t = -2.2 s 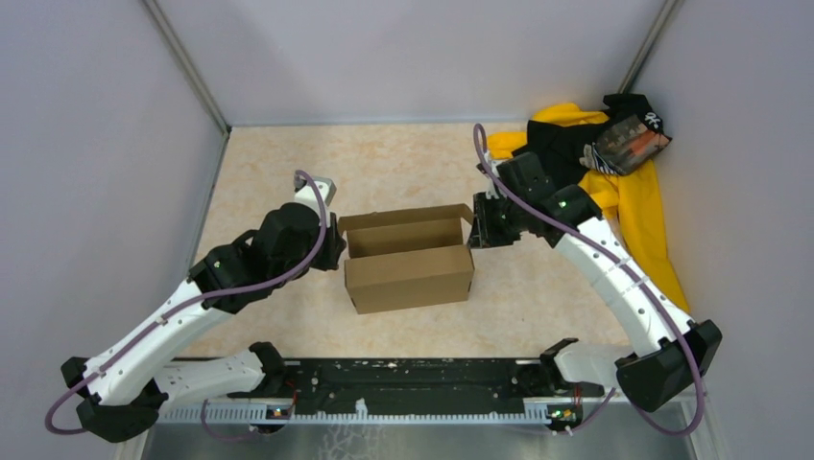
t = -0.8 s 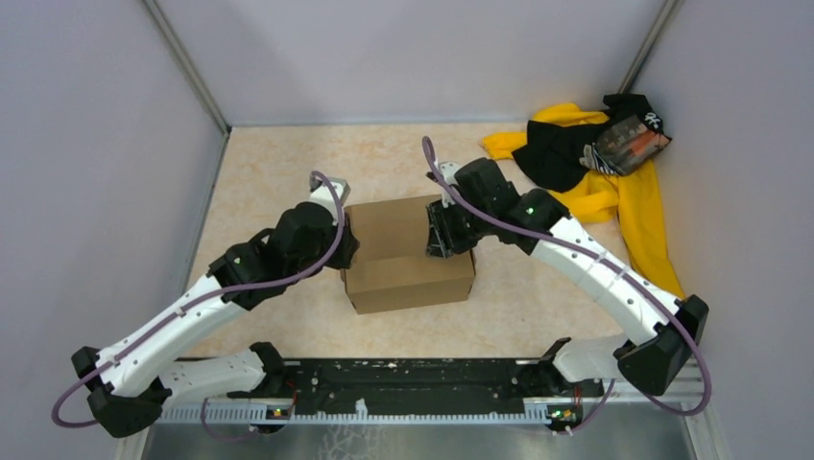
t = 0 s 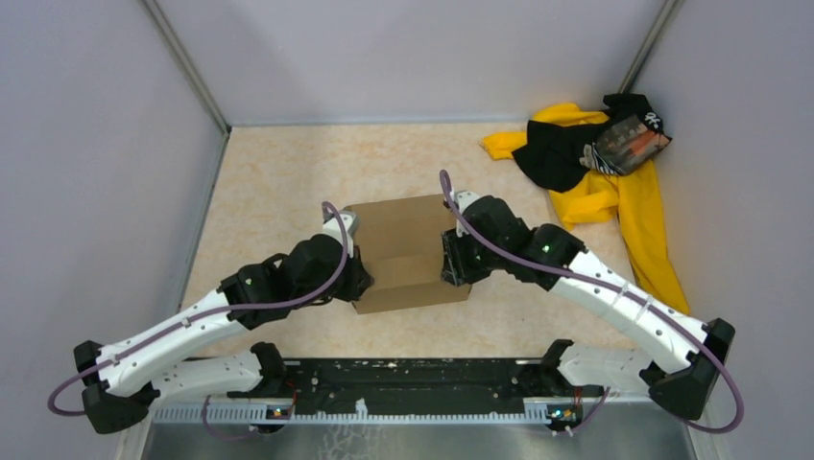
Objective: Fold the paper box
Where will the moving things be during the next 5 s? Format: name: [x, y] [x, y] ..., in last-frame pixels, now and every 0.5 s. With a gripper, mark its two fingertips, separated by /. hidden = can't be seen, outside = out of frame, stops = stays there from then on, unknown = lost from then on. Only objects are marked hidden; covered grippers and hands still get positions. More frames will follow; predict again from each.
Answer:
brown cardboard box: [407, 254] [408, 252] [411, 246] [418, 237] [418, 234] [418, 234] [418, 234] [418, 240] [416, 260] stops
robot's left gripper: [371, 278]/[372, 279] [375, 282]/[376, 282] [386, 306]/[386, 306] [371, 333]/[371, 333] [390, 288]/[393, 289] [377, 216]/[380, 217] [387, 222]/[389, 222] [382, 247]/[383, 247] [381, 308]/[382, 308] [368, 303]/[369, 303] [320, 241]/[343, 243]
robot's right gripper: [442, 275]/[452, 271] [455, 285]/[464, 282] [470, 299]/[478, 296] [472, 301]/[481, 299] [454, 275]/[464, 273] [446, 234]/[460, 232] [445, 233]/[459, 231] [449, 251]/[463, 249] [455, 280]/[469, 277] [455, 279]/[469, 277] [461, 234]/[489, 227]

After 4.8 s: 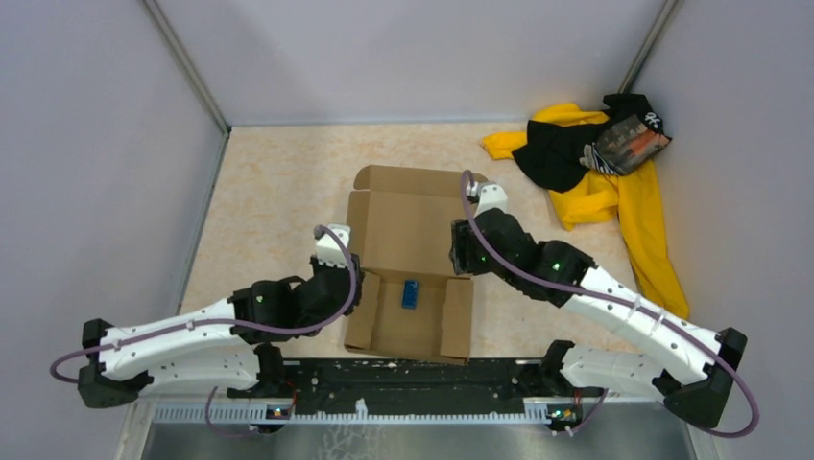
robot's left gripper: [350, 268]/[362, 271] [319, 220]/[347, 224] [321, 182]/[347, 189] [330, 172]/[354, 182] [339, 182]/[358, 191] [345, 187]/[360, 194] [347, 188]/[358, 194] [351, 196]/[357, 199] [356, 198]/[356, 198] [354, 201]/[354, 201] [360, 214]/[360, 214]
robot's right gripper: [452, 251]/[474, 246] [490, 213]/[520, 210] [486, 208]/[511, 205] [485, 192]/[506, 189] [480, 201]/[495, 199] [480, 200]/[492, 198] [480, 202]/[488, 200] [479, 205]/[484, 204] [478, 209]/[479, 208] [474, 201]/[475, 201] [474, 203]/[475, 203]

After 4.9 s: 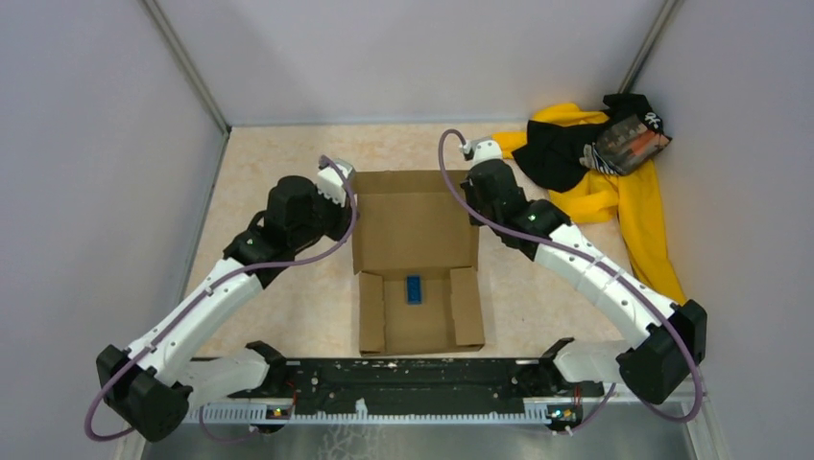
brown cardboard box: [417, 262] [421, 278] [424, 290] [428, 298] [430, 306] [429, 315] [429, 324] [423, 317] [417, 306] stops
small blue block: [413, 290] [418, 300] [422, 307] [424, 310] hidden hidden hidden hidden hidden hidden hidden
robot's left gripper: [359, 214]/[359, 214] [361, 233]/[361, 233] [367, 250]/[367, 250] [373, 264]/[373, 264] [377, 291]/[377, 291] [380, 322]/[380, 322] [383, 334]/[383, 334] [360, 338]/[363, 339] [350, 331]/[362, 336] [364, 334]/[376, 339] [372, 360]/[382, 365]
robot's right gripper: [474, 203]/[475, 202] [471, 217]/[472, 217] [480, 231]/[481, 231] [482, 240]/[483, 240] [483, 261]/[484, 261] [483, 284]/[484, 284] [485, 298]/[486, 297] [487, 322]/[489, 321] [481, 323]/[490, 322] [457, 323]/[474, 321] [449, 367]/[467, 359]

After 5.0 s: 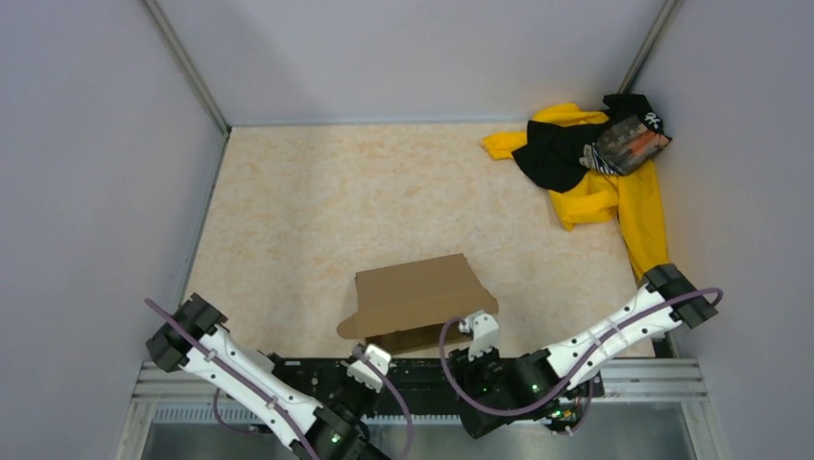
brown cardboard box: [417, 304] [417, 304] [417, 304] [417, 304] [416, 301] [414, 295] [412, 290] [404, 283] [397, 282] [395, 278] [391, 273]
robot's left gripper: [373, 362]/[383, 368] [385, 411]/[400, 429] [346, 280]/[363, 289] [360, 236]/[385, 242] [391, 301]/[408, 310] [376, 335]/[394, 342] [359, 296]/[380, 297] [358, 244]/[380, 243] [347, 218]/[372, 218] [333, 248]/[358, 247] [336, 244]/[358, 240]
robot's right gripper: [447, 369]/[465, 360] [422, 376]/[437, 363] [464, 247]/[473, 245] [435, 257]/[447, 253] [444, 297]/[452, 294] [449, 320]/[457, 317] [442, 295]/[450, 294] [439, 235]/[448, 234] [452, 231]/[464, 230] [458, 271]/[472, 272] [445, 259]/[458, 261]

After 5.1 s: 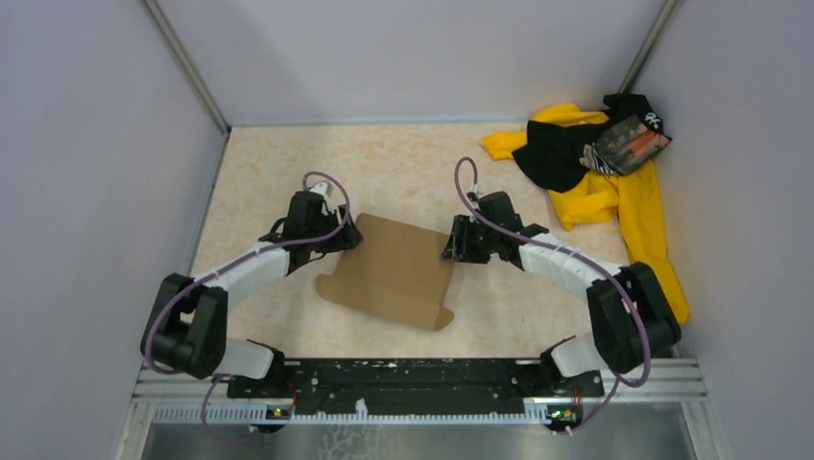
robot's left gripper: [340, 240]/[361, 237] [331, 202]/[354, 199] [319, 237]/[339, 232] [328, 262]/[348, 255] [321, 253]/[344, 249] [321, 263]/[345, 259] [325, 270]/[347, 264] [326, 276]/[347, 270] [326, 276]/[347, 270] [328, 277]/[345, 272] [324, 268]/[342, 263]
robot's right gripper: [442, 256]/[456, 257] [442, 231]/[457, 230] [418, 246]/[427, 239] [422, 275]/[431, 267] [427, 272]/[441, 264] [430, 284]/[451, 282] [423, 281]/[441, 281] [429, 289]/[447, 290] [426, 280]/[444, 281] stops

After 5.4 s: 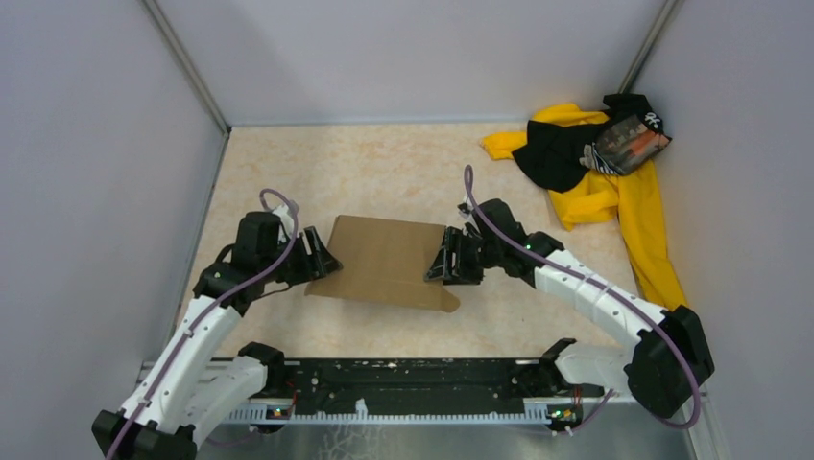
brown cardboard box: [385, 263] [387, 272] [386, 278] [384, 284] [383, 285] [382, 285] stops
robot's left gripper: [323, 271]/[342, 265] [324, 276]/[344, 270] [326, 274]/[346, 268] [324, 282]/[350, 273] [325, 284]/[351, 274] [323, 287]/[349, 274] [323, 277]/[350, 260] [325, 269]/[350, 248] [329, 247]/[352, 224] [329, 246]/[352, 223] [324, 276]/[349, 254]
robot's right gripper: [425, 277]/[440, 281] [426, 285]/[443, 290] [427, 288]/[445, 296] [424, 280]/[444, 289] [423, 278]/[444, 289] [420, 272]/[440, 286] [420, 278]/[440, 296] [418, 279]/[436, 302] [413, 281]/[428, 309] [419, 272]/[430, 301] [425, 272]/[434, 298]

